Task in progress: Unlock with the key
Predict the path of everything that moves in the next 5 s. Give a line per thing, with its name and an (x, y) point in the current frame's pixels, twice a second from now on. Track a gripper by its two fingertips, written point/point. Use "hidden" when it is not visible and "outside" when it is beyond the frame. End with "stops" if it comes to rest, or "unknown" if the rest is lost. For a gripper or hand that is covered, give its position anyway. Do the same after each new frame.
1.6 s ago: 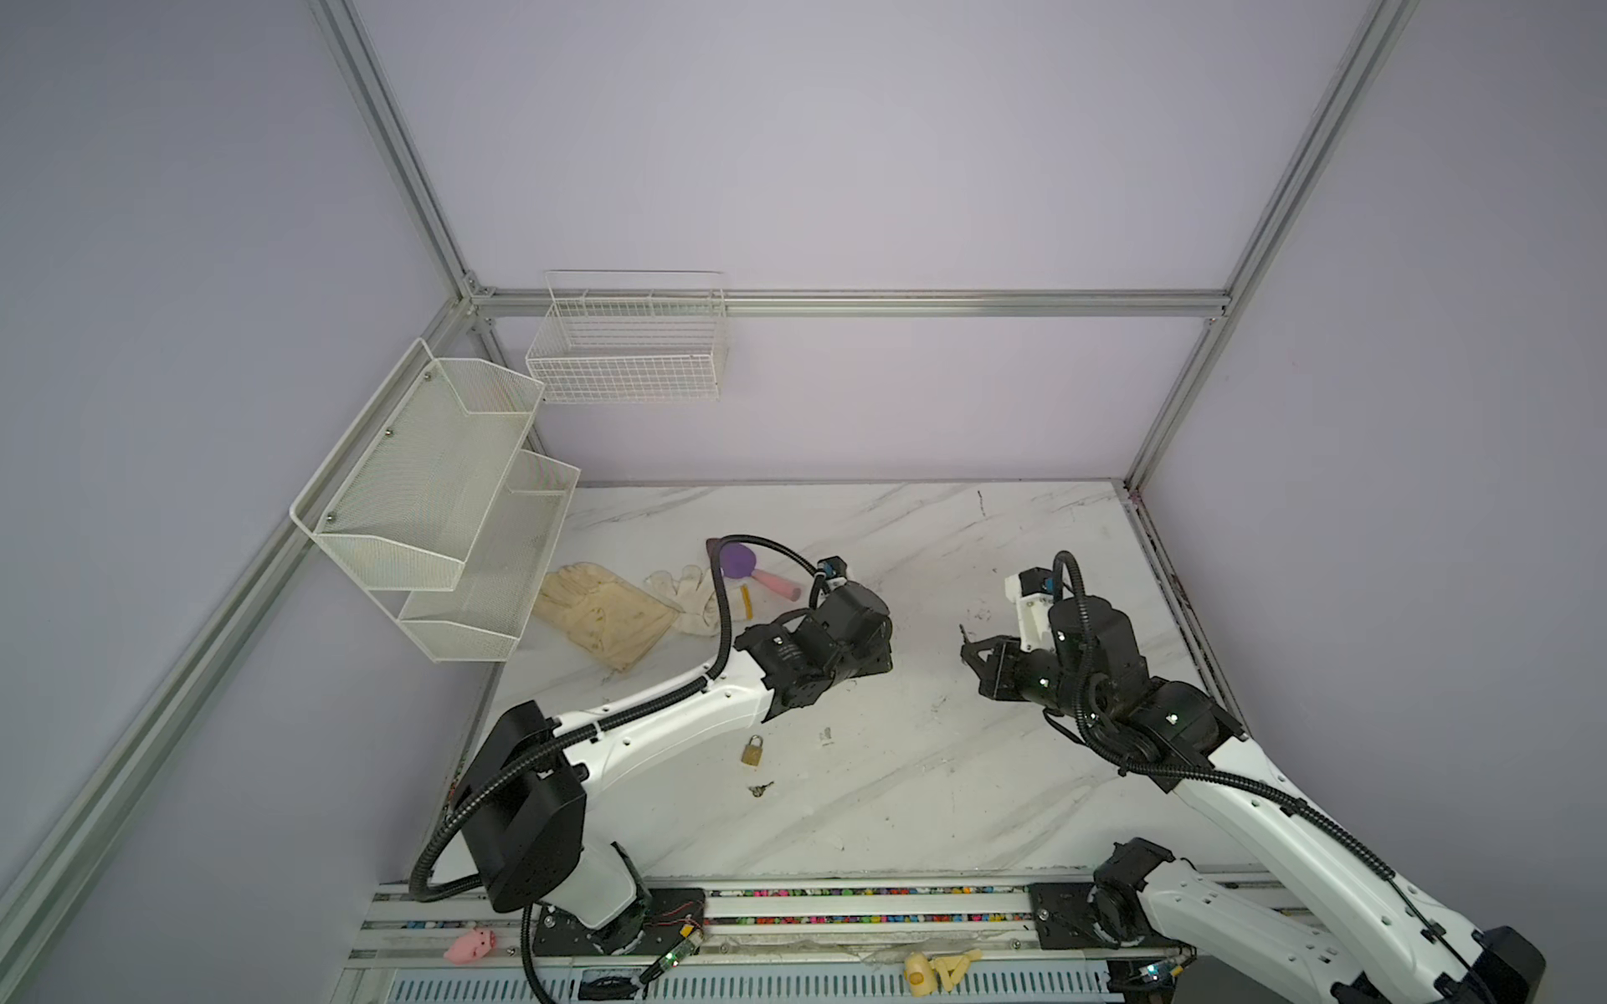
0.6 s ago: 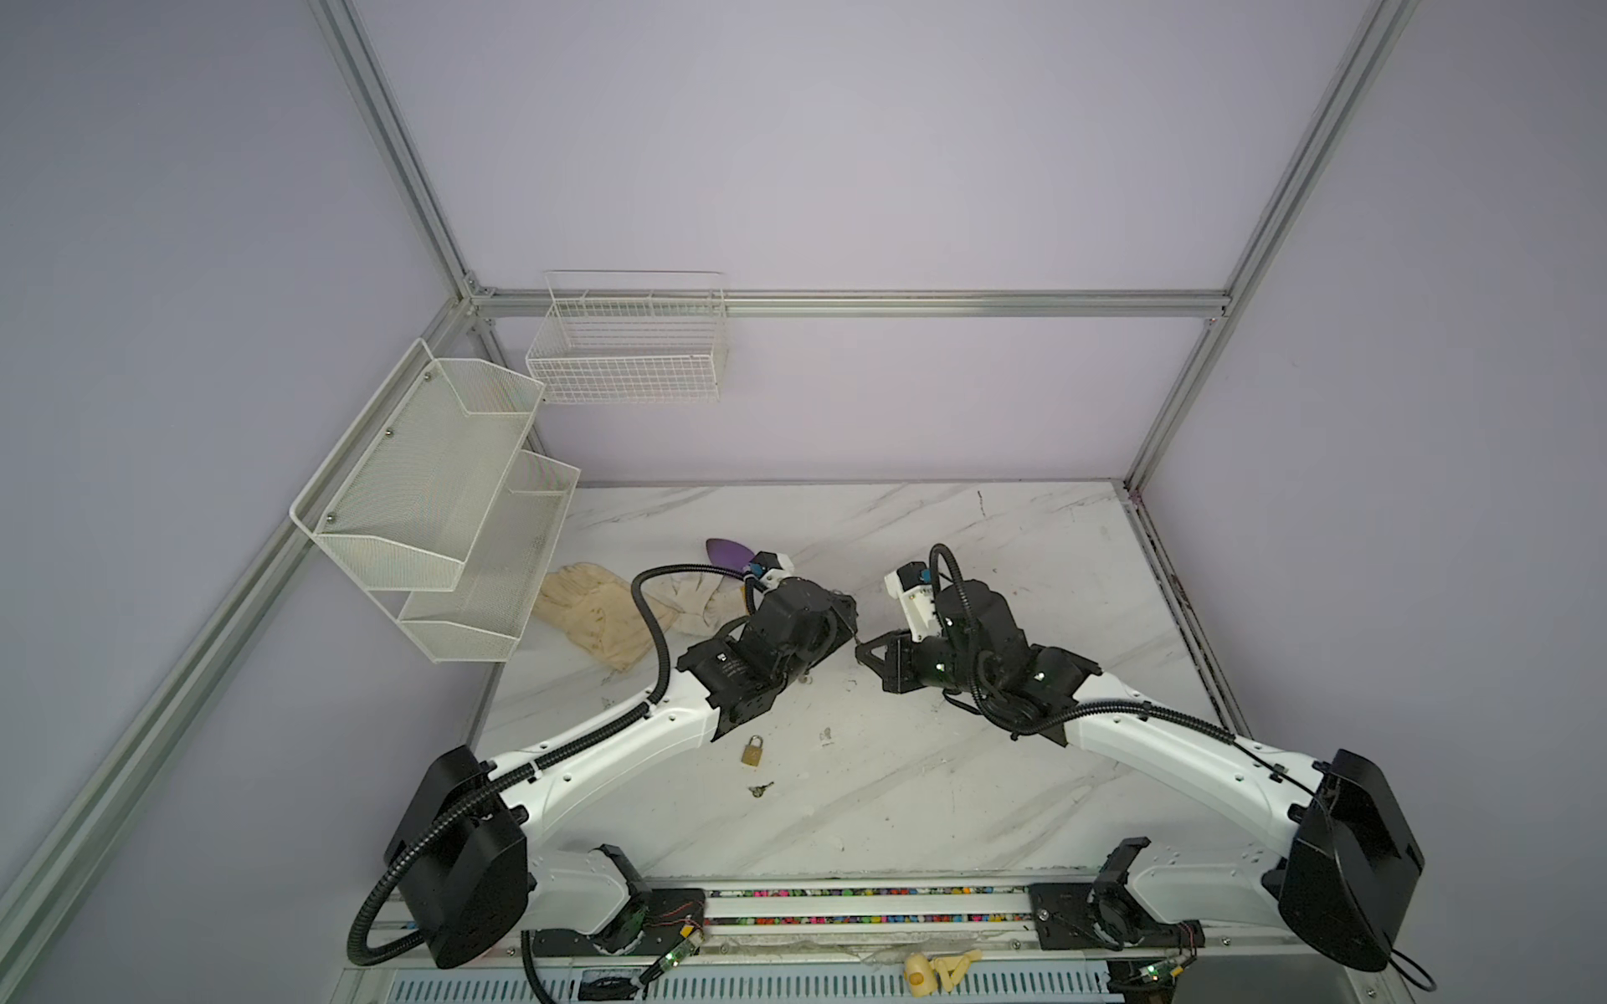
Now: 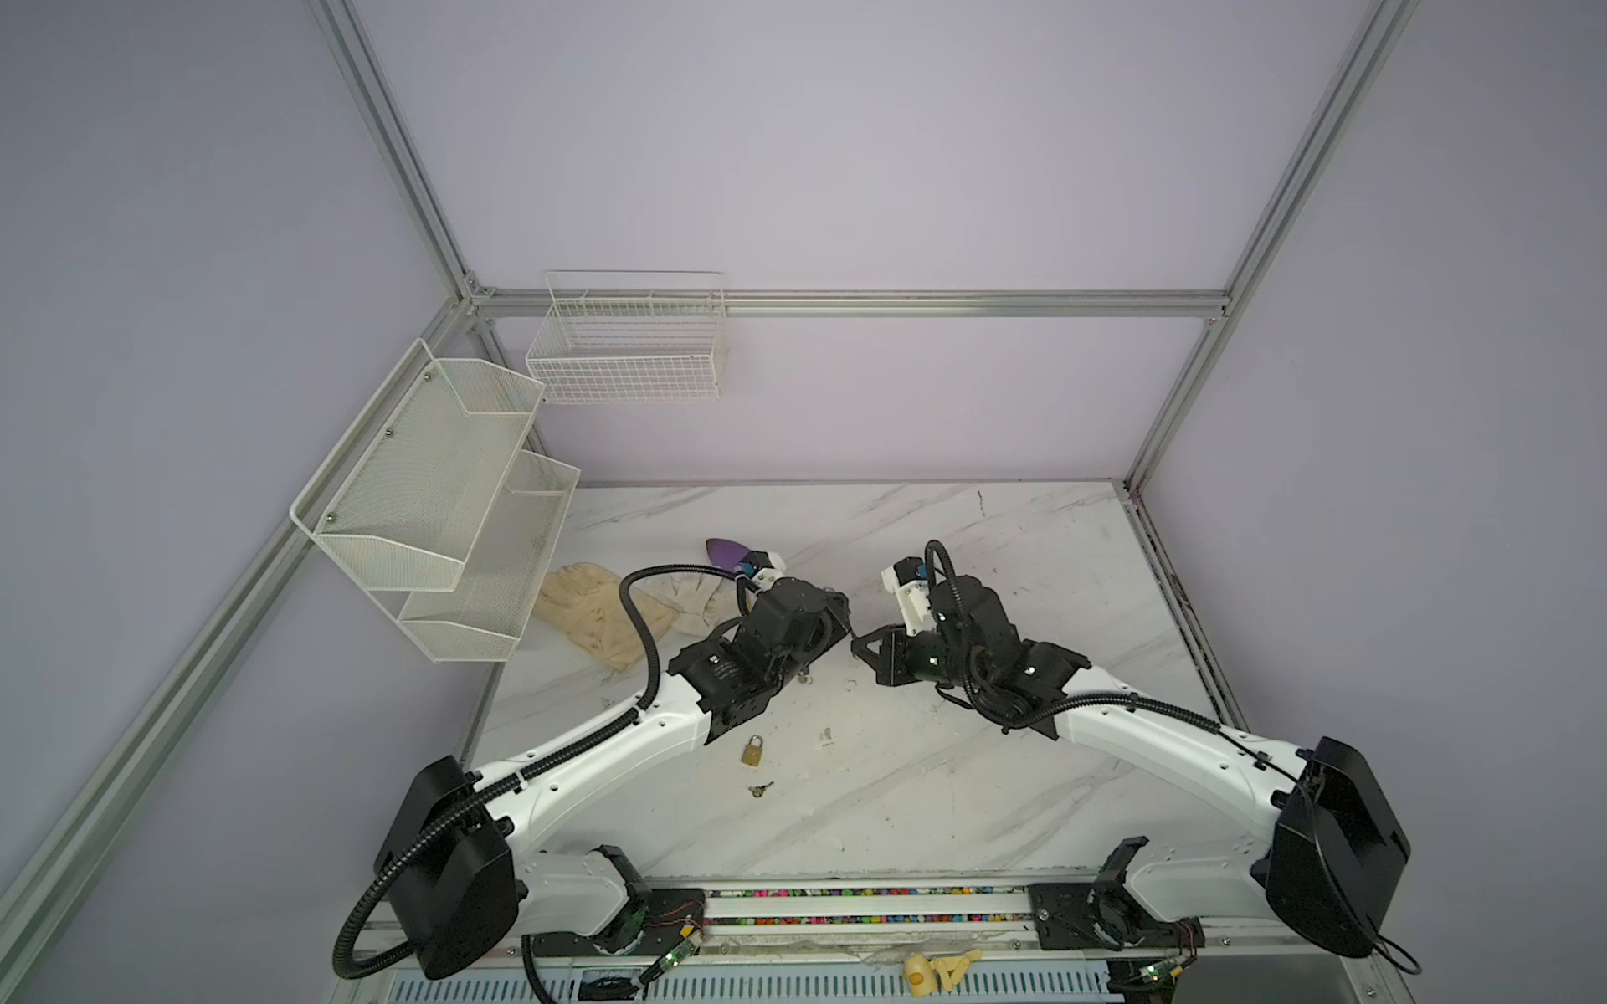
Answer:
small silver key: (851, 633) (849, 631) (847, 630) (840, 639) (833, 650) (836, 656) (835, 658) (829, 658) (819, 656) stops
robot's left gripper: (830, 610)/(844, 599) (828, 609)/(842, 598) (827, 608)/(841, 598) (819, 623)/(833, 613) (808, 626)/(822, 615) (808, 631)/(823, 621) (809, 630)/(824, 621) (802, 631)/(816, 620) (789, 623)/(803, 611) (793, 615)/(809, 604) (800, 616)/(816, 607)
robot's right gripper: (853, 647)/(855, 646) (847, 641)/(849, 641) (848, 637)/(850, 636) (841, 648)/(843, 648) (827, 651)/(829, 651) (826, 652)/(828, 653) (830, 651)/(832, 652) (821, 653)/(823, 654) (808, 648)/(810, 648) stops

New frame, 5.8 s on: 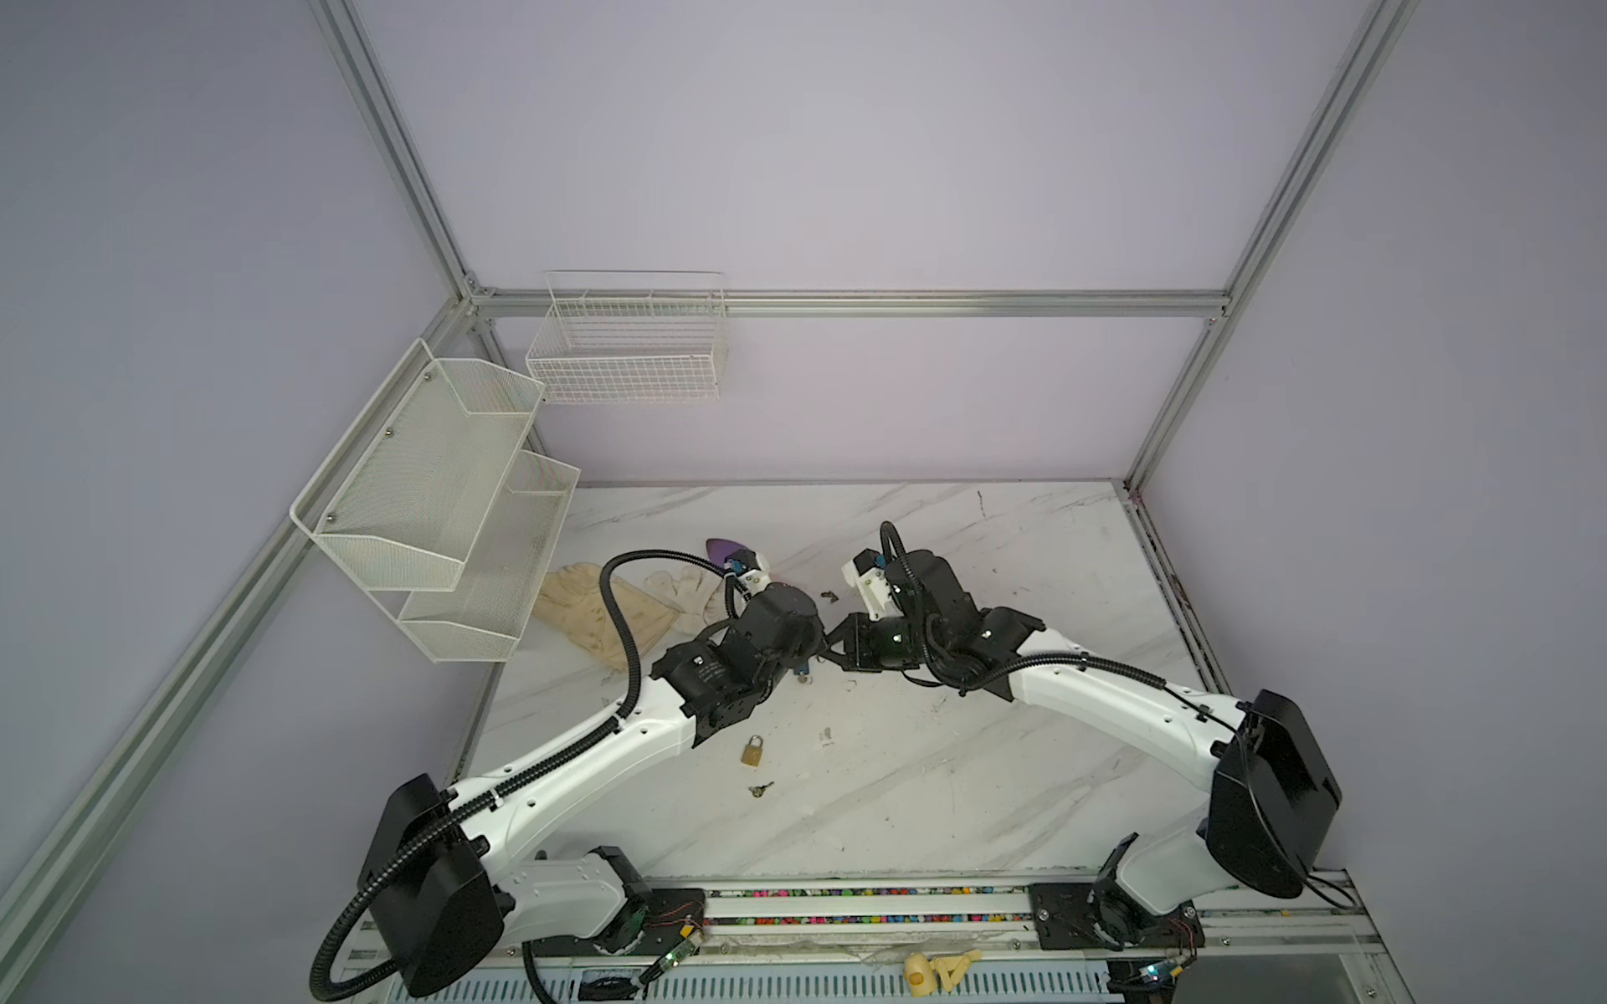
black padlock: hidden hidden hidden hidden (761, 610) (762, 606) (764, 601) (769, 597) (784, 596) (788, 585) (790, 573)
small silver key: (819, 648) (809, 637) (799, 626) (778, 626) (778, 621) (778, 614) (779, 609) (783, 607) (794, 603) (798, 592) (800, 580)
robot's left gripper: (800, 624)/(816, 616) (793, 623)/(809, 615) (767, 621)/(780, 609) (756, 622)/(762, 605) (762, 611)/(765, 594) (761, 611)/(764, 594) (762, 606)/(765, 589) (765, 603)/(767, 586) (782, 608)/(786, 592) (787, 592)/(792, 576) (792, 592)/(798, 576)
robot's right gripper: (819, 644)/(821, 644) (818, 640)/(820, 640) (812, 627)/(815, 627) (786, 641)/(789, 640) (791, 630)/(793, 630) (791, 616)/(793, 616) (790, 617)/(792, 617) (789, 614)/(791, 614) (795, 613)/(797, 612) (793, 595)/(796, 594) (795, 595)/(798, 594)

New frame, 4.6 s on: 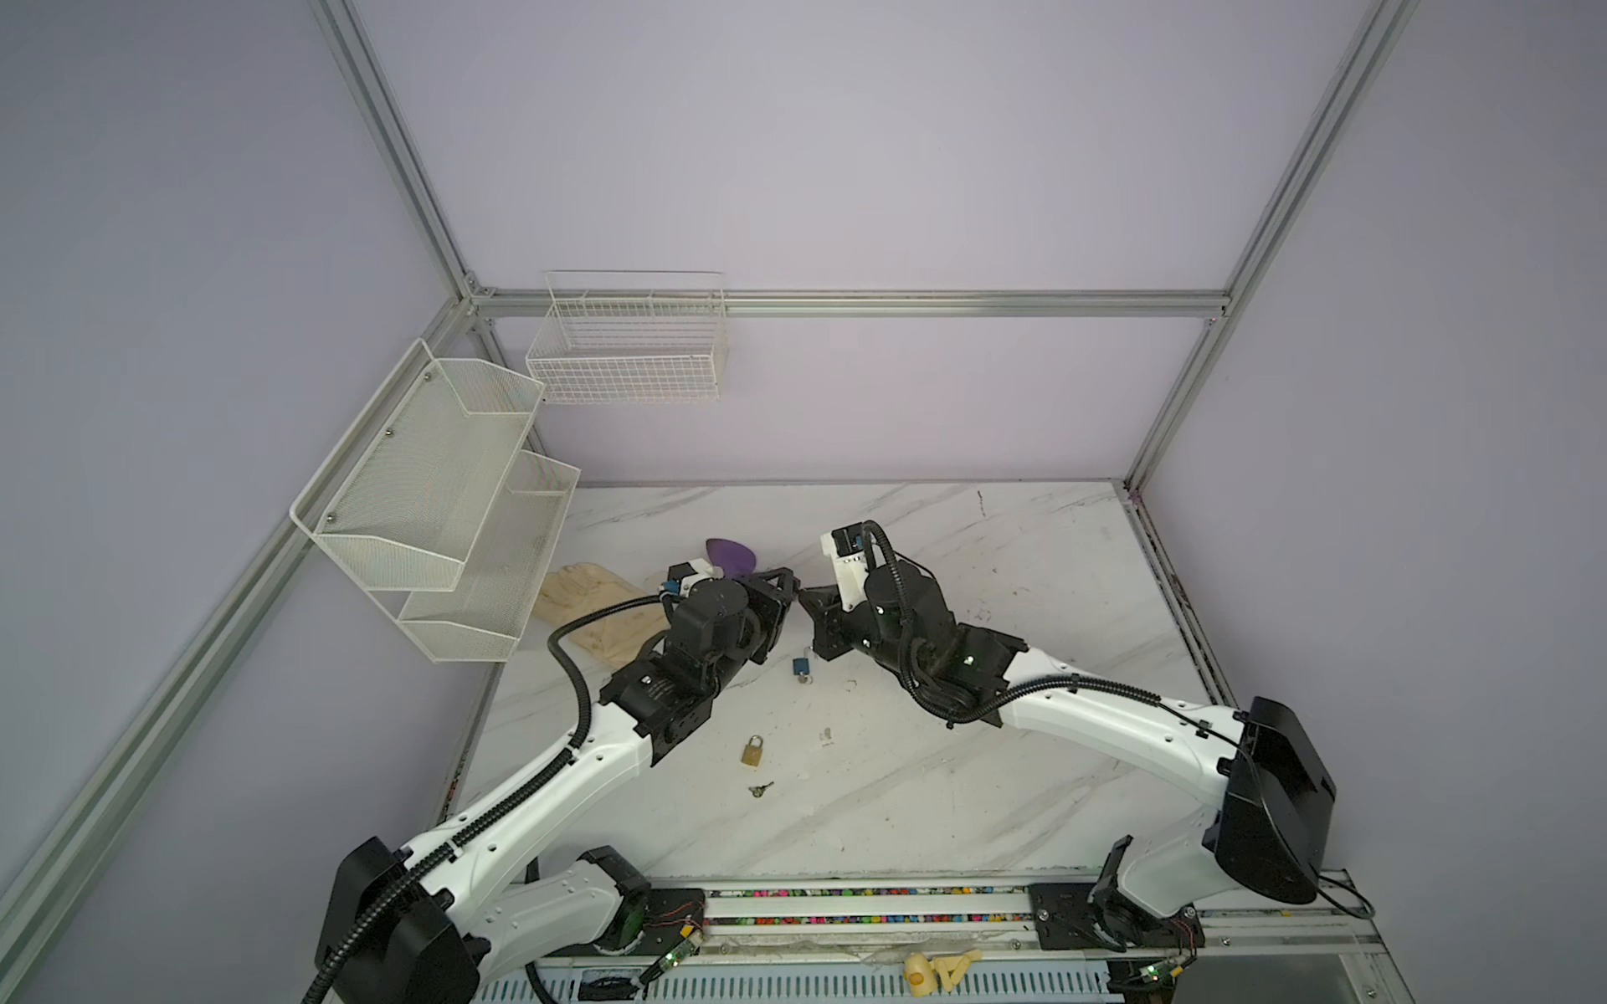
black padlock: (788, 582) (790, 570) (792, 561) (797, 572) (801, 606) (804, 640) (831, 627) (844, 629) stops
small silver key: (799, 590) (800, 578) (802, 568) (807, 578) (810, 603) (803, 635) hidden hidden hidden hidden hidden
robot's left gripper: (791, 594)/(796, 578) (793, 589)/(799, 574) (795, 567)/(800, 553) (796, 573)/(802, 560) (793, 606)/(802, 594) (784, 618)/(800, 614) (818, 636)/(836, 645) (836, 629)/(853, 640) stops
robot's right gripper: (797, 597)/(799, 596) (796, 593)/(798, 592) (798, 573)/(799, 574) (806, 582)/(808, 582) (816, 591)/(835, 586) (840, 585)/(877, 576) (832, 597)/(874, 587) (836, 605)/(882, 595) (838, 603)/(885, 592) (857, 598)/(904, 586) (855, 593)/(901, 580)

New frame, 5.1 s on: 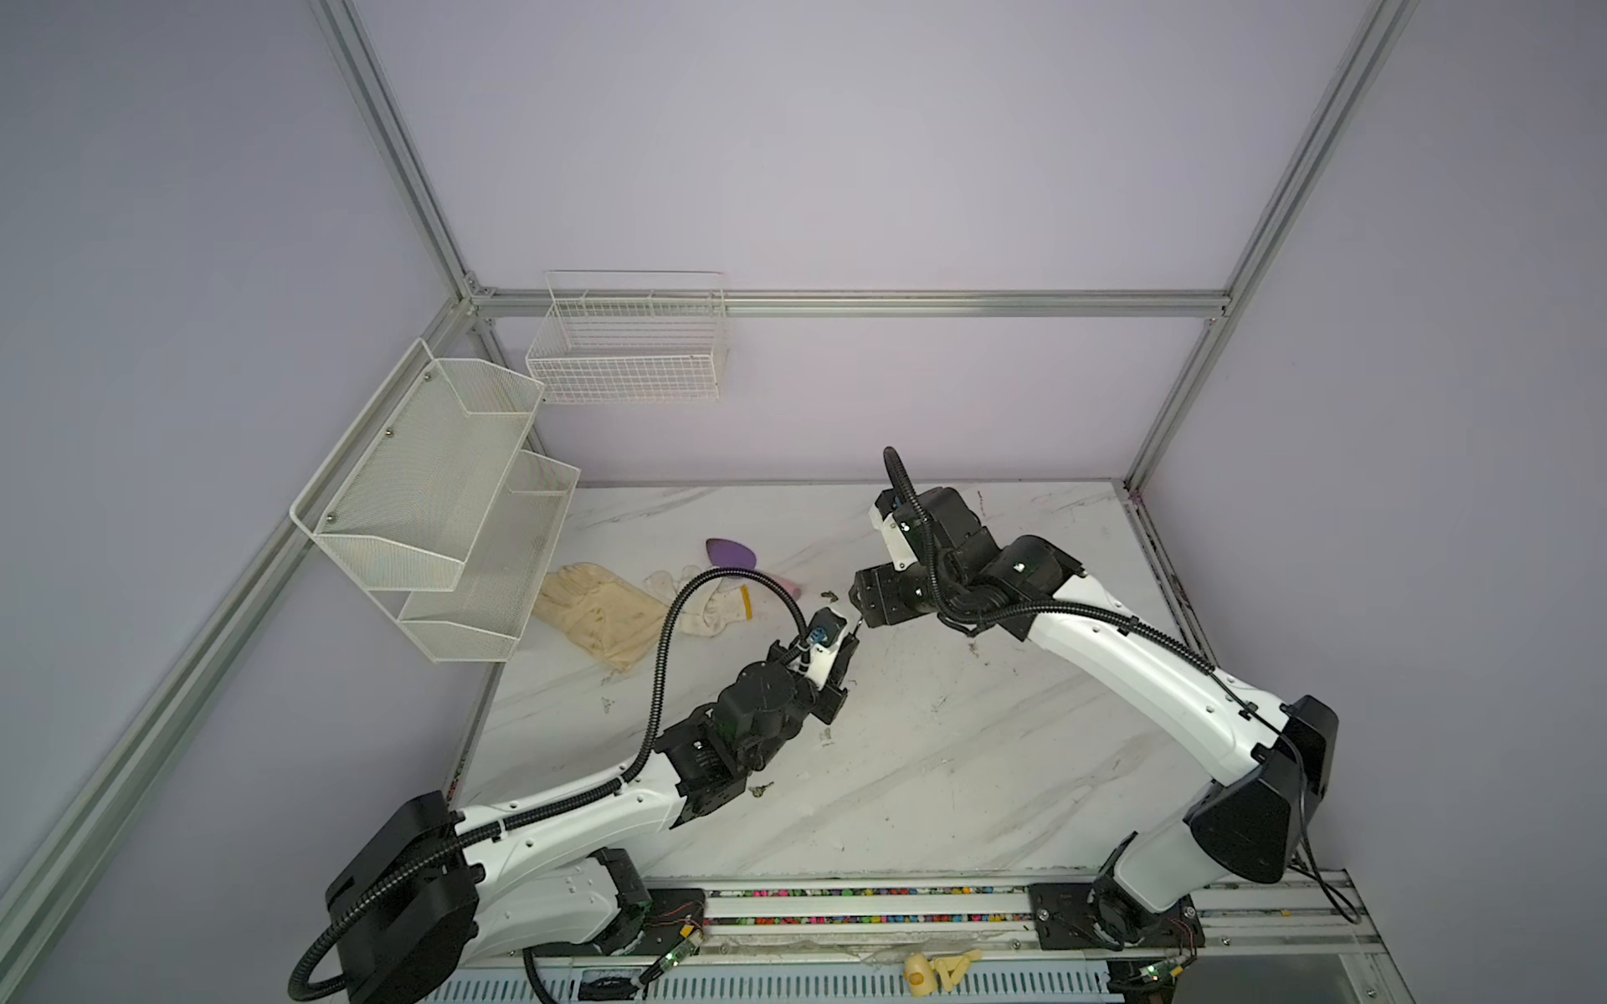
robot's left gripper: (838, 629)/(855, 641) (838, 630)/(855, 643) (838, 629)/(855, 640) (844, 650)/(861, 658) (848, 654)/(866, 654) (837, 655)/(854, 652) (849, 652)/(865, 648) (844, 654)/(870, 647) (819, 621)/(848, 610) (710, 646)/(742, 632) (672, 684)/(704, 667)
robot's right gripper: (853, 596)/(898, 582) (857, 609)/(902, 595) (868, 611)/(913, 598) (881, 573)/(943, 564) (879, 536)/(937, 539) (886, 497)/(940, 511) (880, 496)/(930, 512) (878, 491)/(926, 507) (874, 497)/(925, 511) (787, 644)/(838, 626) (768, 773)/(791, 750)

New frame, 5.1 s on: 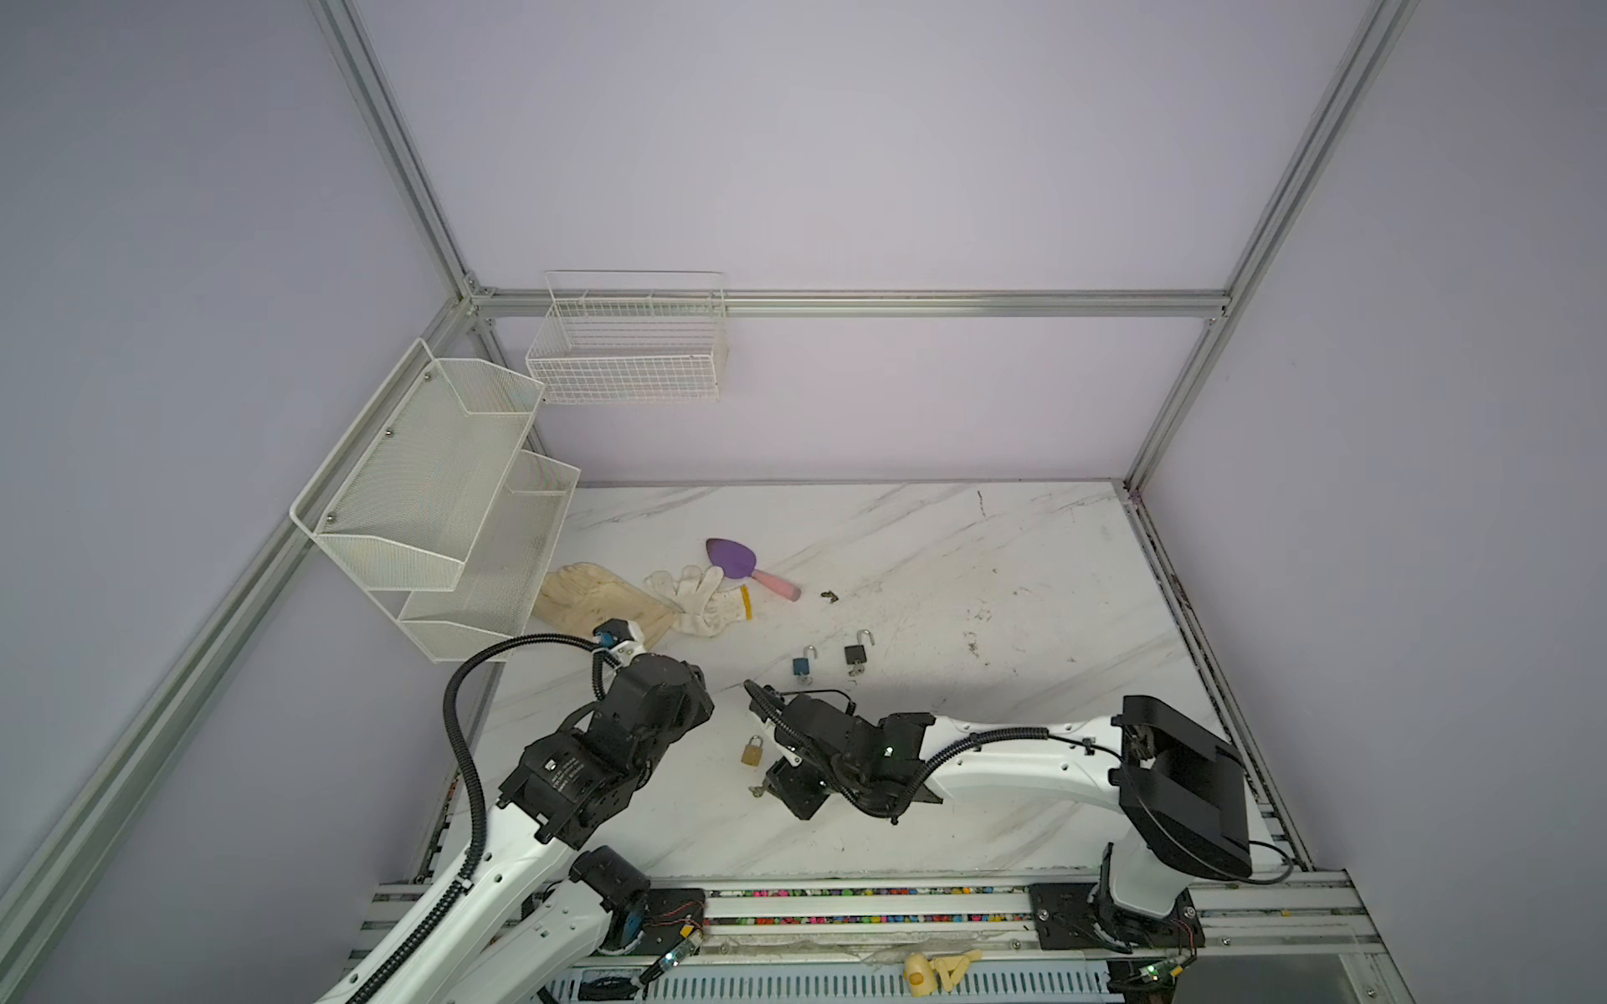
small dark metal key: (761, 788) hidden hidden hidden hidden hidden (799, 627) (795, 607) (809, 587) stops
robot's left gripper: (669, 689)/(700, 671) (654, 698)/(686, 678) (638, 704)/(671, 681) (636, 707)/(670, 684) (642, 710)/(675, 685) (696, 692)/(722, 668) (748, 657)/(764, 633) (754, 658)/(763, 630) (754, 607)/(780, 611) (792, 595)/(816, 615) (821, 602)/(837, 618)
robot's right gripper: (767, 784)/(787, 762) (752, 793)/(766, 774) (749, 795)/(758, 782) (752, 792)/(754, 790) (768, 773)/(769, 772) (815, 655)/(816, 654) (802, 631)/(803, 630) (793, 609)/(795, 609) (815, 582)/(816, 582) stops

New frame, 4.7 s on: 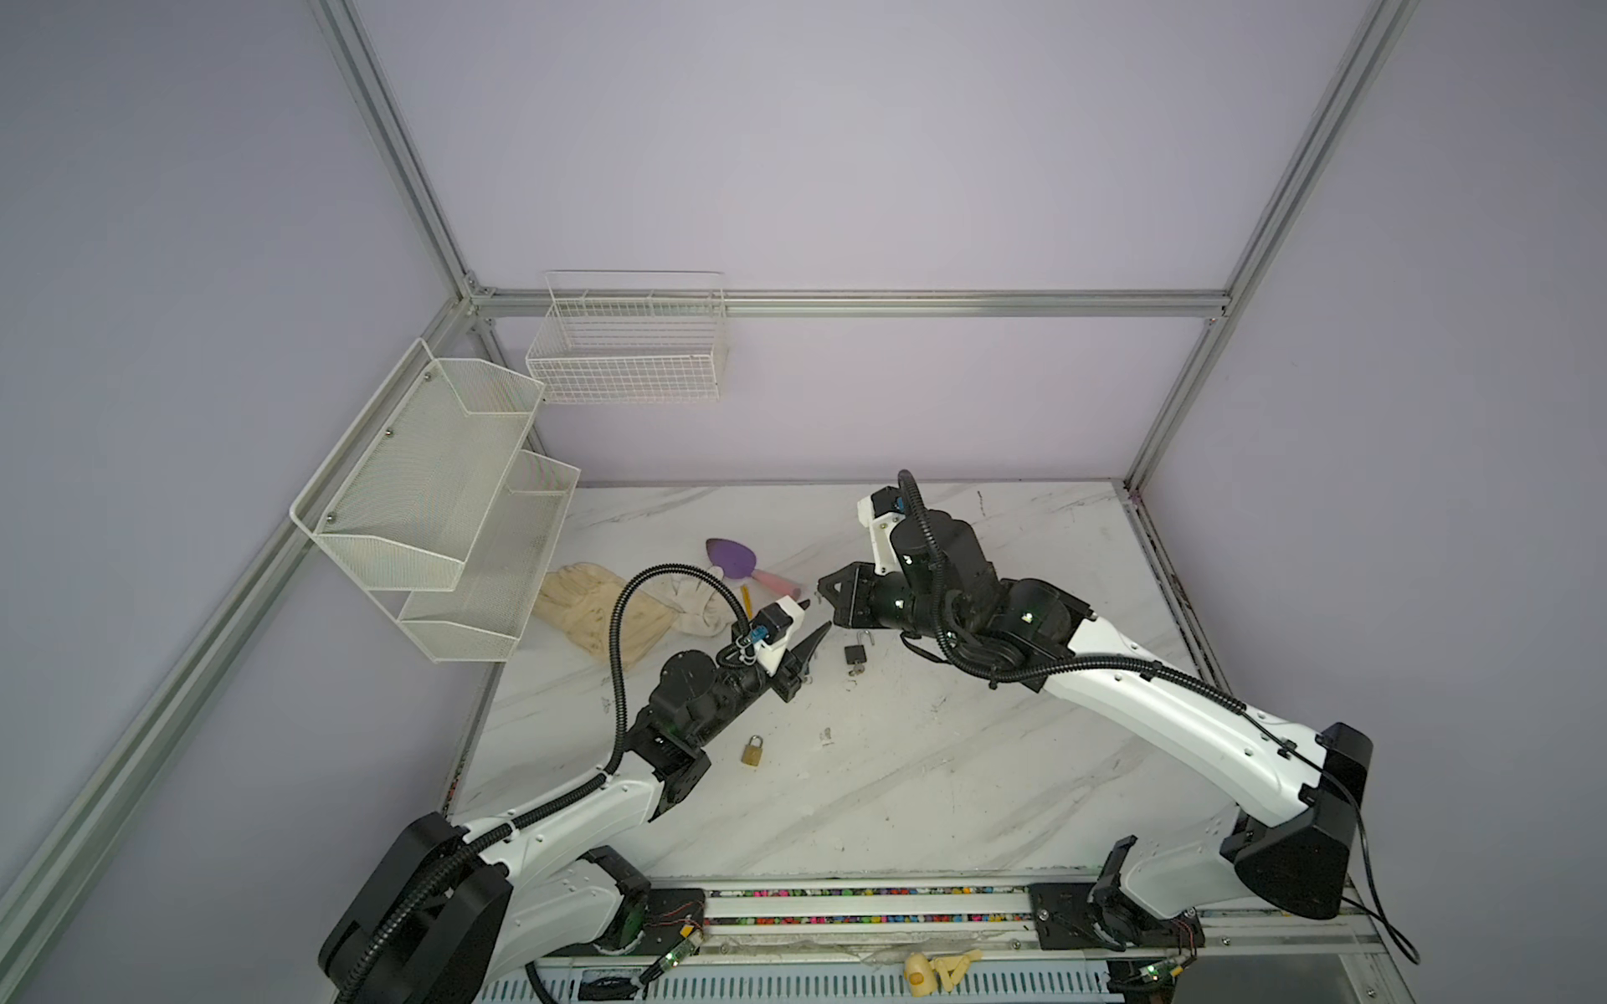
small dark metal key: (819, 582) (819, 582) (821, 583) (821, 584) (823, 585) (824, 586) (828, 596) (833, 616) (842, 626) (848, 621) (855, 616)
robot's left gripper: (810, 604)/(830, 623) (820, 597)/(833, 610) (822, 594)/(833, 604) (826, 596)/(831, 600) (827, 595)/(830, 599) (828, 594)/(830, 595) (831, 613)/(832, 614) (841, 629)/(842, 631) (846, 635)/(847, 637) (853, 630)/(854, 632) (856, 627)/(857, 628)
robot's right gripper: (822, 583)/(824, 584) (823, 582)/(825, 583) (823, 583)/(825, 583) (824, 581)/(826, 581) (824, 582)/(826, 582) (828, 580)/(830, 580) (830, 573)/(843, 573) (823, 606)/(846, 594) (838, 630)/(852, 619) (843, 624)/(849, 618) (853, 616)/(855, 615)

